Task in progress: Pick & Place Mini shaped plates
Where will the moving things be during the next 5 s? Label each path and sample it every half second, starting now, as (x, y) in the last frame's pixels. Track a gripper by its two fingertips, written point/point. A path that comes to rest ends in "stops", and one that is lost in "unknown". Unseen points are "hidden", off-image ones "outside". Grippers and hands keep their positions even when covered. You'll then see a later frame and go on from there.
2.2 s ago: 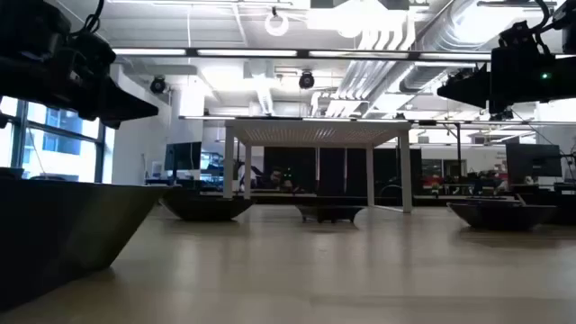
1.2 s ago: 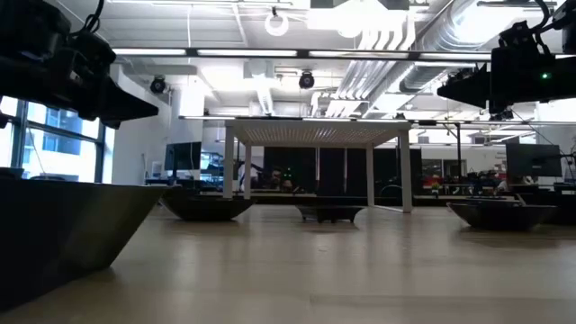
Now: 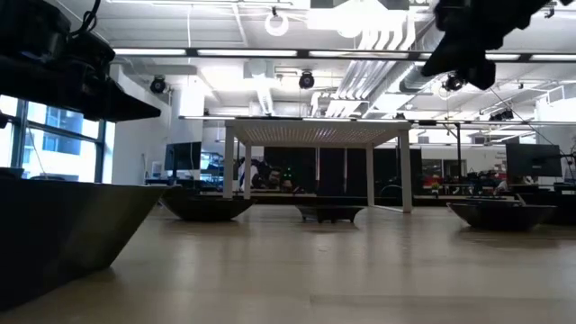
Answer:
shallow black dish: (501, 216) (501, 216) (501, 216) (501, 216) (501, 216) (501, 216) (501, 216) (493, 215) (485, 214) (482, 213) (438, 154)
robot's right gripper: (422, 77)/(422, 77) (482, 135)/(478, 140) (513, 159)/(495, 168) (527, 169)/(497, 181) (495, 186)/(476, 194) (481, 195)/(470, 201) (470, 196)/(464, 199) (464, 203)/(457, 206) (456, 204)/(447, 208) (456, 207)/(456, 208) (448, 165)/(448, 165)

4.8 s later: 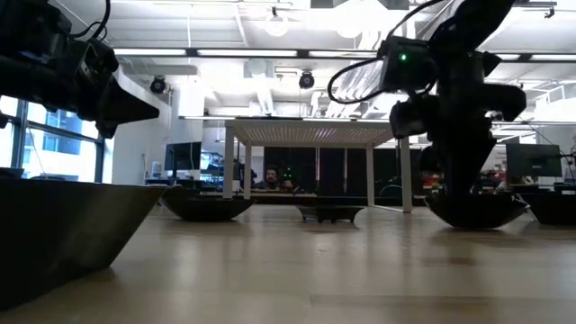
shallow black dish: (476, 212) (381, 68) (320, 71) hidden hidden hidden hidden hidden hidden hidden hidden
black square mini bowl: (556, 208) (556, 208) (556, 208) (556, 208) (556, 208) (556, 208) (556, 208) (556, 208) (556, 208) (546, 196) (522, 166)
robot's right gripper: (456, 200)/(455, 200) (379, 66)/(379, 67) (325, 98)/(325, 98) (320, 120)/(320, 121) (318, 118)/(319, 121) (338, 56)/(338, 57) (409, 82)/(409, 82) (495, 135)/(494, 142) (538, 178)/(536, 179) (563, 214)/(561, 214) (525, 186)/(525, 186)

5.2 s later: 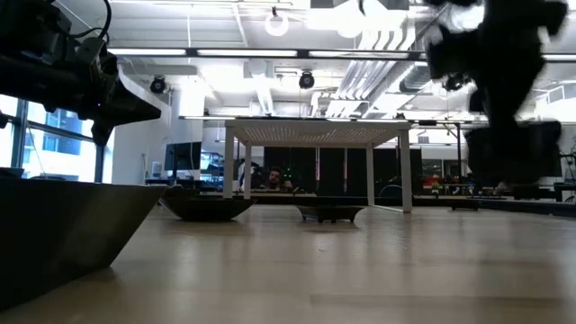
black square mini bowl: (512, 154) (400, 48) (351, 111) (351, 113) (351, 113) (351, 114) (356, 117) (363, 120) stops
robot's left gripper: (160, 117)/(160, 117) (160, 117)/(160, 117) (160, 117)/(160, 117) (160, 117)/(160, 117) (160, 117)/(160, 117) (160, 117)/(160, 117) (160, 117)/(160, 117) (160, 117)/(160, 117) (160, 118)/(160, 117) (159, 116)/(159, 116) (141, 132)/(141, 132)
robot's right gripper: (493, 130)/(492, 130) (383, 32)/(384, 33) (365, 101)/(365, 101) (368, 81)/(372, 83) (366, 105)/(376, 110) (367, 120)/(371, 122) (376, 117)/(376, 117) (372, 119)/(373, 120) (372, 119)/(373, 120) (370, 89)/(371, 90) (375, 63)/(375, 63)

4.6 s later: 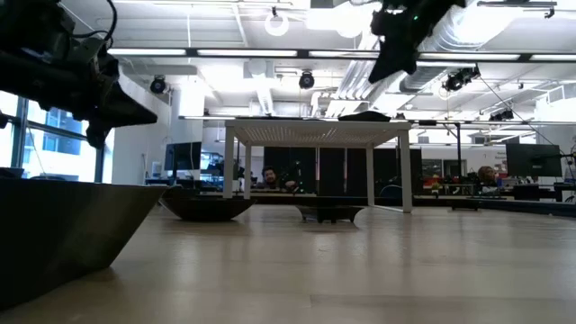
flat black mini plate: hidden hidden hidden hidden hidden (182, 126) (233, 93) hidden hidden hidden hidden
robot's left gripper: (155, 122)/(155, 122) (132, 142)/(132, 142) (116, 175)/(125, 173) (116, 197)/(129, 193) (121, 201)/(122, 200) (175, 120)/(175, 120) (228, 97)/(229, 97) (244, 116)/(244, 116) (240, 120)/(242, 118) (239, 121)/(242, 118) (244, 116)/(246, 112)
robot's right gripper: (369, 80)/(370, 80) (378, 61)/(378, 62) stops

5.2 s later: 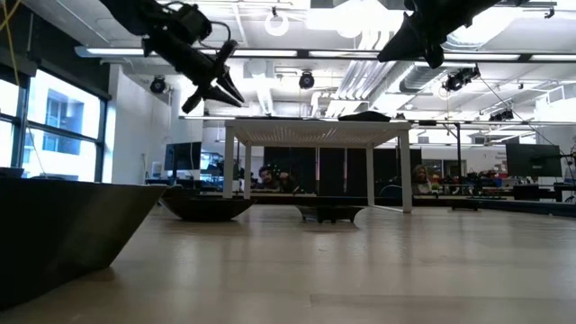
black square mini bowl: (169, 196) (169, 196) (169, 196) (169, 196) (168, 196) (167, 196) (166, 195) (166, 178) (162, 147) (196, 114) (240, 81)
robot's left gripper: (240, 103)/(243, 99) (195, 126)/(196, 126) (169, 173)/(176, 171) (157, 185)/(168, 185) (151, 185)/(162, 185) (152, 181)/(162, 182) (150, 187)/(151, 187) (155, 165)/(156, 165) (145, 137)/(145, 137) (163, 83)/(163, 83) (219, 68)/(219, 68)
robot's right gripper: (378, 60)/(378, 60) (377, 59)/(378, 59) (377, 59)/(378, 59) (377, 58)/(377, 59) (377, 58)/(377, 58) (377, 58)/(377, 58) (377, 58)/(377, 58) (377, 58)/(377, 58) (377, 57)/(377, 57) (369, 27)/(369, 27) (321, 25)/(325, 33)

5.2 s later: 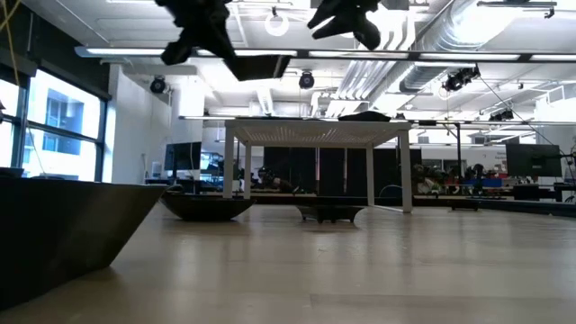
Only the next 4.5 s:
black square mini bowl: (257, 67) (273, 60) (279, 56) (279, 53) (279, 50) (298, 40) (354, 51) (363, 87) (363, 111) (364, 118)
robot's left gripper: (238, 64)/(238, 64) (257, 51)/(257, 51) (256, 51)/(256, 51) (256, 52)/(256, 52) (251, 48)/(255, 43) (242, 5)/outside outside (239, 11)/(239, 11) (237, 15)/(237, 15) (235, 21)/(235, 21)
robot's right gripper: (308, 27)/(312, 36) (300, 37)/(302, 42) (298, 34)/(302, 41) (299, 43)/(299, 43) (298, 43)/(299, 43) (319, 32)/(319, 32) (371, 49)/(371, 49) (379, 87)/(379, 87) (376, 107)/(377, 107) (374, 92)/(379, 97)

